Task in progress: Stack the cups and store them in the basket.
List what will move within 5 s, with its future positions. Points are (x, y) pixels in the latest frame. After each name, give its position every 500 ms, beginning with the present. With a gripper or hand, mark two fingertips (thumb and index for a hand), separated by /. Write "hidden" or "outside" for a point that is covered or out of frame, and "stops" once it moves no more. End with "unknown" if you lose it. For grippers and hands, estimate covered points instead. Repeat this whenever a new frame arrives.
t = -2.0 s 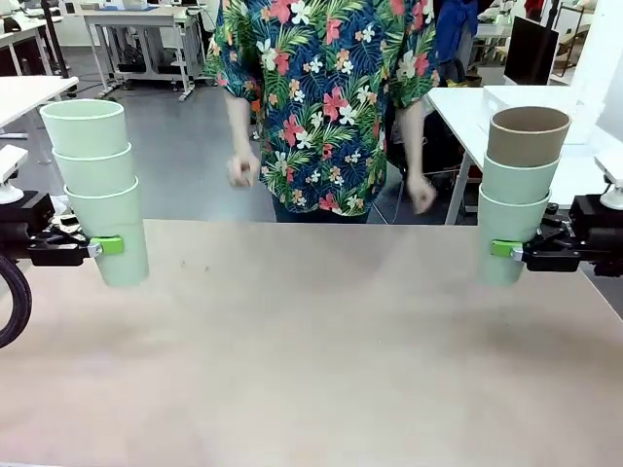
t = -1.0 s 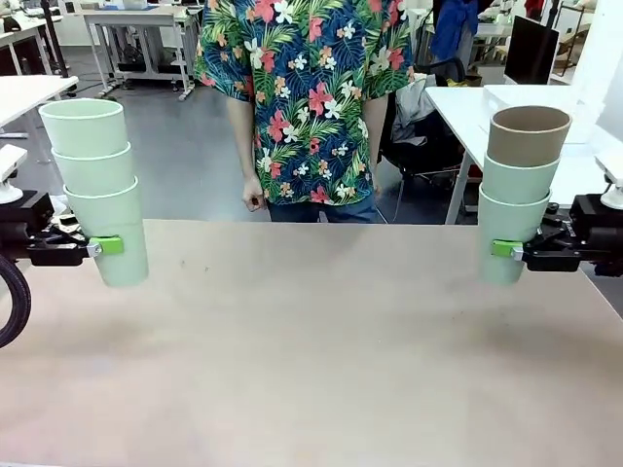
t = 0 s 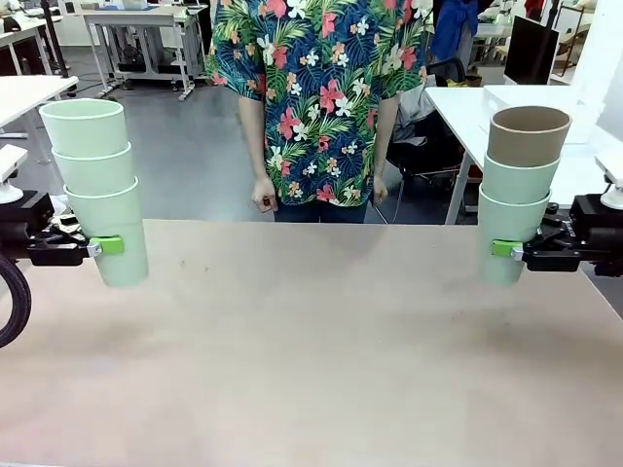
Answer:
white plastic basket: (538, 114) (538, 114) (538, 114) (538, 114) (538, 114) (538, 114) (538, 114) (538, 108) (538, 93) (521, 70) (512, 71)
hand on the left: (274, 208)/(266, 210) (294, 213)/(286, 218) (341, 207)/(333, 212) (393, 191)/(386, 195) (414, 177)/(406, 182) (452, 153)/(447, 161) (560, 87)/(569, 96) (591, 85)/(605, 93) (594, 76)/(603, 89) (555, 62)/(553, 75) (535, 59)/(538, 71)
hand on the right: (376, 201)/(380, 204) outside outside outside outside outside (466, 93)/(465, 105) (491, 80)/(492, 97) (489, 66)/(485, 78) (499, 31)/(496, 46) (497, 35)/(493, 48)

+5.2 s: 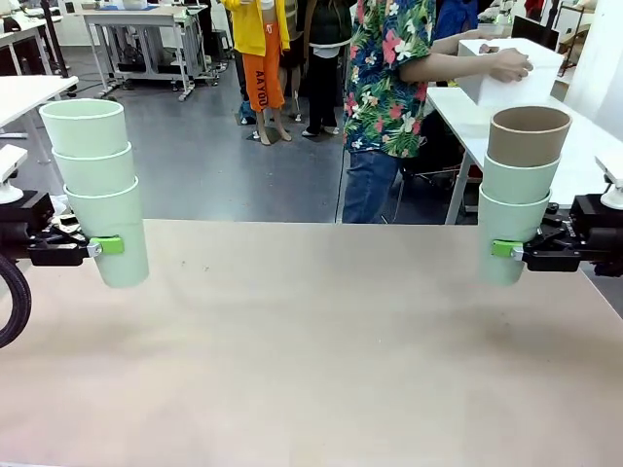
white plastic basket: (509, 72) (495, 86) (443, 114) (384, 140) (341, 167) (320, 226) (320, 244) stops
hand on the left: (528, 58)/(531, 69) (495, 65)/(503, 80) (402, 89)/(409, 107) (313, 109)/(313, 129) (255, 130)/(247, 150) (219, 182)/(211, 202) (213, 195)/(204, 215) (211, 197)/(202, 218) (210, 200)/(202, 221) (209, 215)/(202, 234) (207, 228)/(201, 246)
hand on the right: (496, 36)/(492, 50) (504, 47)/(500, 61) (488, 72)/(483, 90) (453, 99)/(448, 120) (424, 129)/(421, 152) (421, 188)/(417, 207) (428, 200)/(422, 221) (429, 202)/(423, 223) (428, 200)/(423, 221) (426, 193)/(422, 214) (424, 188)/(421, 208)

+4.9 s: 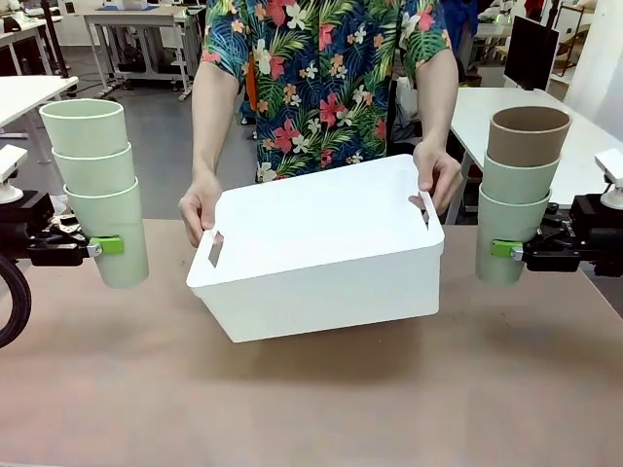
stack of three green cups: (100, 188) (100, 188) (125, 171) (166, 143) (230, 148) (272, 179) (300, 216) (306, 249) (306, 255) (300, 268) (298, 288)
hand on the left: (207, 227)/(201, 245) (205, 233)/(199, 250) (205, 236)/(199, 252) (205, 236)/(199, 253) (207, 235)/(200, 253) (205, 233)/(198, 250) (205, 232)/(197, 248) (206, 232)/(198, 248) (209, 232)/(202, 249) (215, 235)/(207, 251) (217, 240)/(209, 253)
robot's left gripper: (124, 246)/(138, 221) (124, 246)/(138, 221) (123, 229)/(136, 204) (157, 196)/(166, 172) (221, 214)/(222, 186) (264, 233)/(261, 207) (285, 263)/(282, 237) (297, 290)/(295, 263) (303, 292)/(300, 265) (307, 290)/(303, 260) (298, 266)/(294, 237)

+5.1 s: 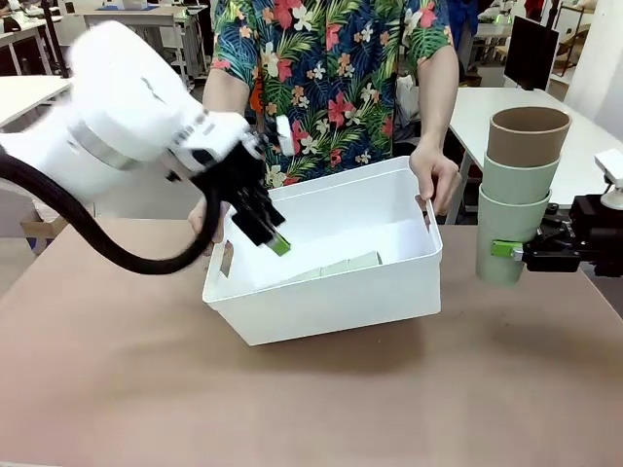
stack of three green cups: (298, 292) (296, 287) (292, 281) (298, 284) (300, 284) (303, 285) (321, 293) (328, 295) (331, 296) stops
stack of green and brown cups: (517, 192) (517, 192) (517, 192) (517, 192) (517, 192) (517, 192) (517, 192) (511, 173) (495, 126) (436, 111) (369, 137)
white plastic basket: (327, 251) (321, 248) (313, 243) (320, 245) (322, 245) (311, 243) (305, 241) (313, 244) (316, 245) stops
hand on the left: (217, 240)/(209, 254) (209, 222)/(201, 237) (199, 199)/(192, 216) (203, 204)/(197, 222) (206, 204)/(200, 222) (205, 180)/(197, 198) (206, 168)/(197, 188) (211, 171)/(204, 191) stops
hand on the right: (426, 197)/(424, 211) (428, 200)/(424, 215) (430, 205)/(423, 220) (436, 205)/(429, 220) (438, 206)/(431, 221) (426, 230)/(414, 242) (421, 241)/(408, 251) (428, 242)/(415, 252) (431, 243)/(418, 253) stops
robot's left gripper: (289, 256)/(286, 228) (188, 195)/(198, 169) (52, 175)/(72, 147) (34, 177)/(57, 147) stops
robot's right gripper: (483, 221)/(488, 246) (483, 222)/(488, 246) (483, 222)/(488, 246) (483, 222)/(488, 246) (483, 222)/(488, 246) (483, 222)/(488, 246) (483, 222)/(488, 246) (484, 219)/(489, 243) (489, 168)/(486, 191) (428, 147)/(416, 171) (377, 173)/(362, 198)

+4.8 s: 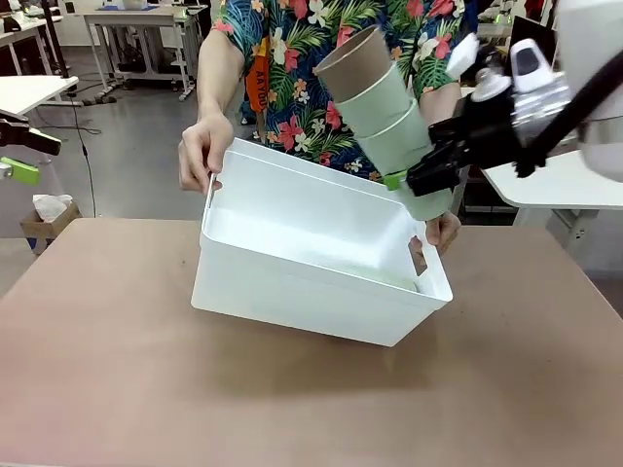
stack of three green cups: (334, 296) (334, 295) (333, 294) (330, 293) (332, 296) (331, 296) (331, 296) (334, 296) (337, 294) (341, 281) (345, 275)
stack of green and brown cups: (386, 123) (342, 158) (325, 188) (317, 211) (313, 226) (317, 234) (321, 242) (325, 248) (329, 250) (334, 240) (338, 234)
hand on the left: (215, 171)/(208, 193) (215, 171)/(208, 193) (213, 171)/(206, 192) (209, 170)/(203, 191) (210, 175)/(204, 196) (209, 176)/(202, 195) (207, 177)/(200, 195) (208, 181)/(201, 198) (208, 183)/(201, 200) (200, 192)/(192, 210) (202, 189)/(195, 207)
hand on the right: (433, 242)/(420, 252) (433, 240)/(420, 251) (431, 240)/(418, 250) (429, 240)/(416, 251) (430, 243)/(418, 258) (429, 243)/(418, 258) (429, 242)/(418, 257) (430, 238)/(418, 252) (432, 233)/(420, 245) (432, 204)/(423, 219) (435, 196)/(426, 211)
robot's right gripper: (394, 161)/(379, 186) (358, 186)/(343, 212) (345, 208)/(332, 236) (340, 227)/(328, 257) (336, 236)/(324, 266) (337, 236)/(325, 268) (346, 229)/(334, 265) (360, 194)/(348, 230) (436, 145)/(427, 176) (547, 129)/(547, 155) (567, 132)/(571, 160)

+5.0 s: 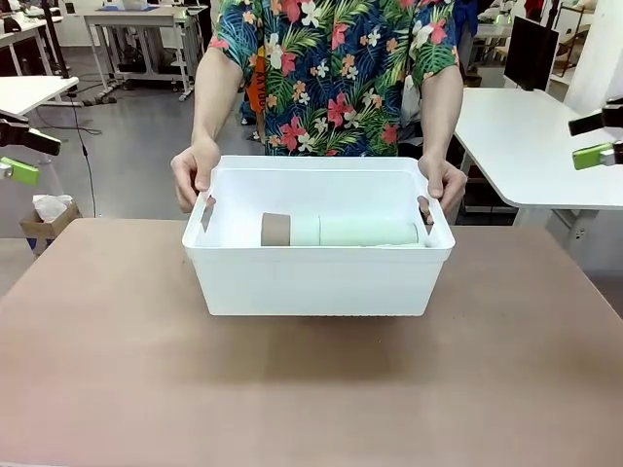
stack of three green cups: (345, 275) (342, 273) (342, 262) (340, 223) (351, 189) (379, 163) (423, 138) (454, 123) hidden hidden hidden
stack of green and brown cups: (338, 234) (335, 233) (337, 223) (336, 191) (344, 162) (368, 141) (411, 122) (444, 110) hidden hidden hidden
white plastic basket: (318, 235) (315, 233) (316, 223) (321, 190) (333, 161) (363, 143) (411, 126) (463, 104) (508, 88) (533, 89) (541, 105)
hand on the left: (202, 189)/(195, 207) (200, 185)/(193, 204) (203, 172)/(197, 190) (222, 140)/(215, 156) (241, 119)/(238, 134) (279, 111)/(282, 128) (352, 103)/(358, 117) (438, 91)/(443, 102) (518, 82)/(516, 92) (561, 84)/(557, 93) (571, 99)/(568, 108)
hand on the right: (435, 196)/(426, 211) (433, 195)/(423, 210) (434, 186)/(424, 201) (425, 157)/(417, 174) (418, 125)/(411, 143) (428, 100)/(422, 118) (458, 79)/(453, 97) (486, 60)/(484, 77) (502, 49)/(501, 62) (513, 53)/(511, 65) (521, 70)/(519, 81)

